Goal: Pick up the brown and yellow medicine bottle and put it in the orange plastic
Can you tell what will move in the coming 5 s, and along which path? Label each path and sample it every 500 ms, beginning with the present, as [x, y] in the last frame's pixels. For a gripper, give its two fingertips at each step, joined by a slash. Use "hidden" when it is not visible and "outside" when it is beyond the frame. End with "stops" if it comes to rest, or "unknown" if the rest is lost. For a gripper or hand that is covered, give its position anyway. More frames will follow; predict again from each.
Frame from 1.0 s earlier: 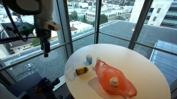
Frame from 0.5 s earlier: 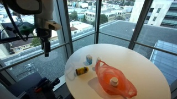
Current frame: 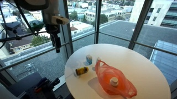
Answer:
brown and yellow medicine bottle: [82, 71] [82, 71] [82, 71] [82, 71] [82, 71] [82, 71] [82, 71] [83, 68] [86, 64] [88, 59] [94, 57]
gripper: [58, 53]/[55, 47] [72, 57]/[69, 52] [76, 59]/[73, 54] [77, 62]/[74, 56] [83, 69]/[79, 62] [83, 72]/[80, 65] [83, 74]/[80, 67] [83, 74]/[81, 70] [86, 69]/[84, 65] [89, 63]/[87, 59] [95, 59]/[92, 55]

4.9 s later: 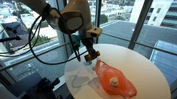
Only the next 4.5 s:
brown and yellow medicine bottle: [92, 56] [100, 58] [104, 67] [107, 71] [108, 74] [106, 75] [105, 77] [104, 78] stops
gripper: [93, 60]/[90, 55] [100, 62]/[98, 56] [104, 71]/[102, 65] [106, 78]/[104, 72] [109, 77]/[107, 71] [107, 76]/[105, 71] [105, 79]/[103, 74] [106, 81]/[102, 72] [103, 76]/[99, 68] [92, 70]/[87, 63]

